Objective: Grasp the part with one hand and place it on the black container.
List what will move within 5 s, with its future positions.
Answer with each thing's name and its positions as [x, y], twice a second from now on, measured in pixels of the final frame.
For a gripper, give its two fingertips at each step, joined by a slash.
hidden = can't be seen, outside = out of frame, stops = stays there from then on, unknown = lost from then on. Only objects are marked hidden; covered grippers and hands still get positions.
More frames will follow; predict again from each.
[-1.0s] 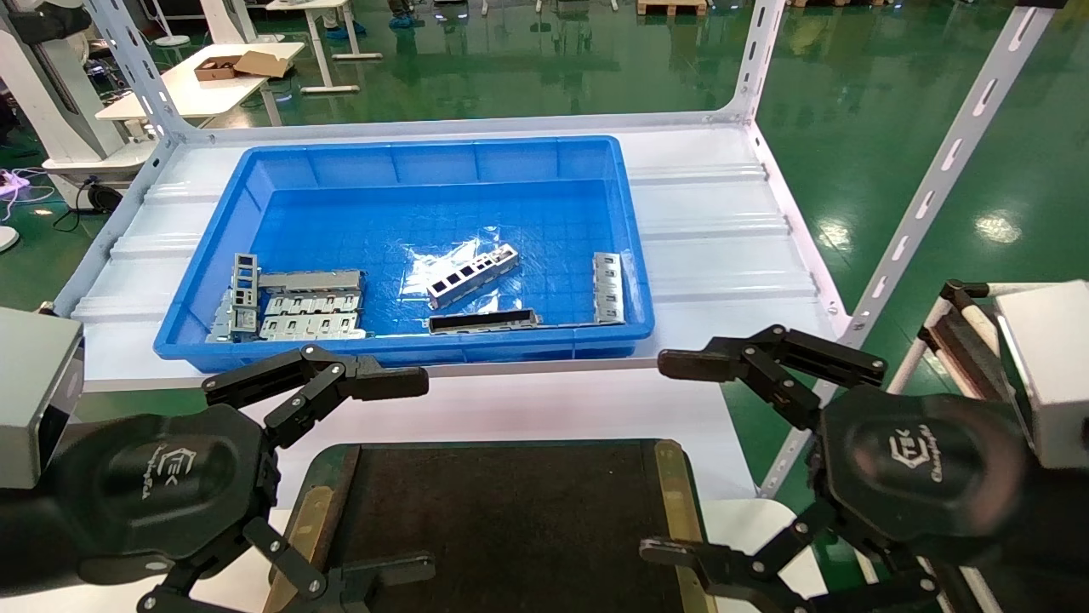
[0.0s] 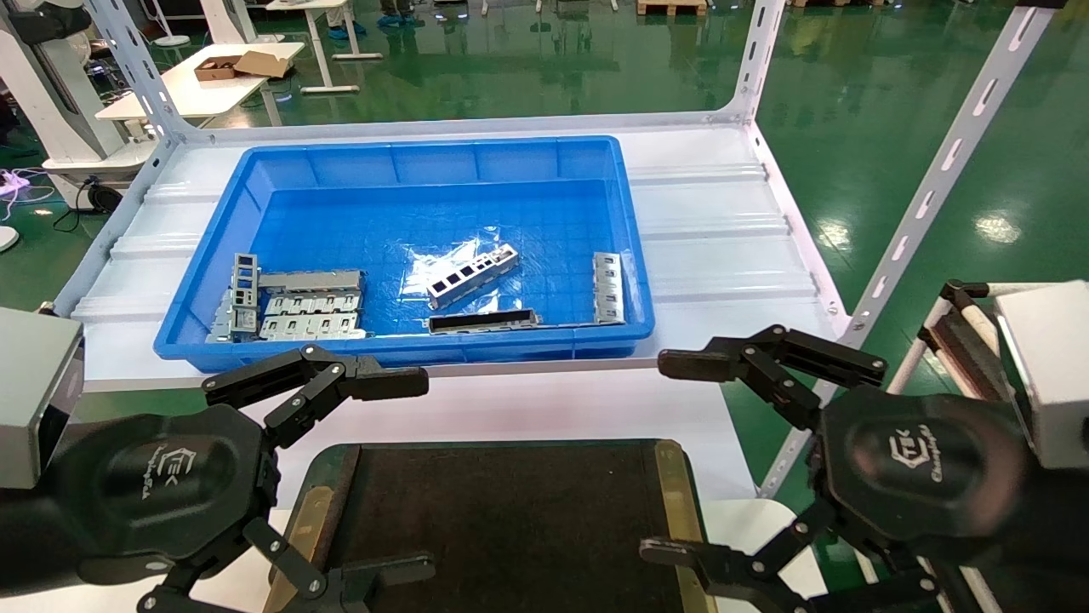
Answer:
perforated silver metal bracket: [473, 276] [473, 276] [473, 276] [473, 276] [473, 276] [465, 272] [473, 248] [506, 190] [549, 277] [574, 486] [553, 558]
robot's left gripper: [405, 555]/[405, 402] [443, 477]/[427, 358] [490, 327]/[453, 265] [503, 275]/[462, 231] [493, 268]/[451, 232] [476, 271]/[445, 247] [471, 259]/[458, 250] [505, 186]/[495, 179] [544, 232]/[537, 221] [579, 512]/[573, 497] [561, 516]/[550, 512]
robot's right gripper: [656, 546]/[657, 357] [656, 546]/[657, 357] [656, 546]/[657, 357] [656, 546]/[657, 357] [652, 539]/[653, 361] [634, 507]/[638, 381] [621, 462]/[623, 415] [620, 444]/[620, 432] stops

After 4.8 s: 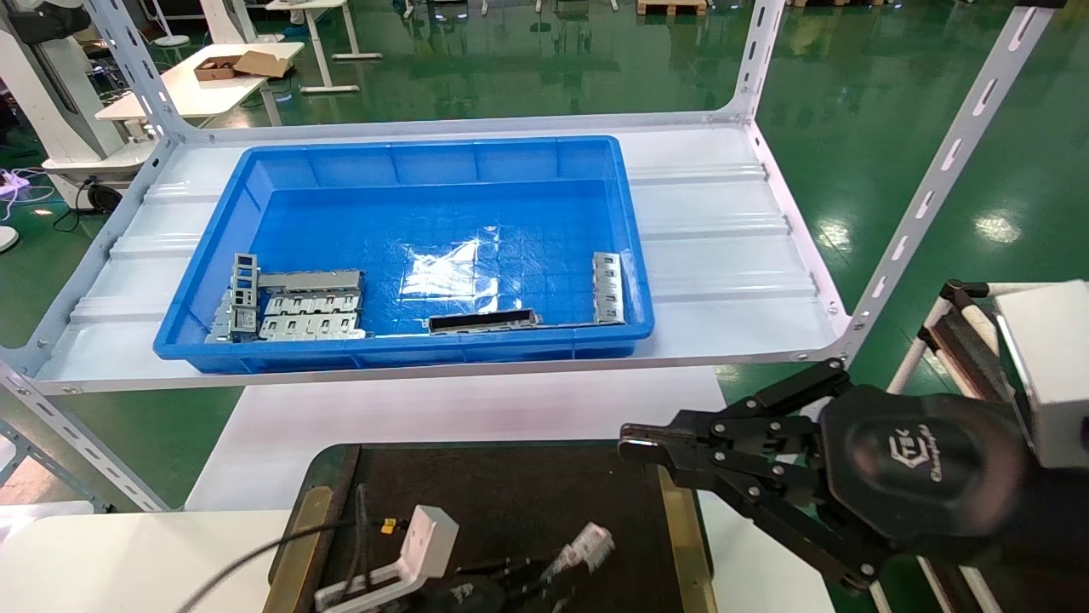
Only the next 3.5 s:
perforated silver metal bracket: [565, 574] [534, 533] [519, 510] [526, 512] [530, 519] stops
robot's left gripper: [579, 544]/[569, 535] [534, 494]/[524, 495] [522, 491]/[512, 494] [525, 500]/[515, 503] [525, 506]/[514, 510] [543, 491]/[522, 494] [543, 504]/[503, 490] [504, 520]/[461, 479]
robot's right gripper: [620, 443]/[620, 434] [620, 443]/[620, 434] [620, 443]/[620, 434] [620, 443]/[620, 434] [620, 444]/[620, 432] [622, 465]/[624, 413] [635, 510]/[639, 379] [652, 540]/[654, 361]

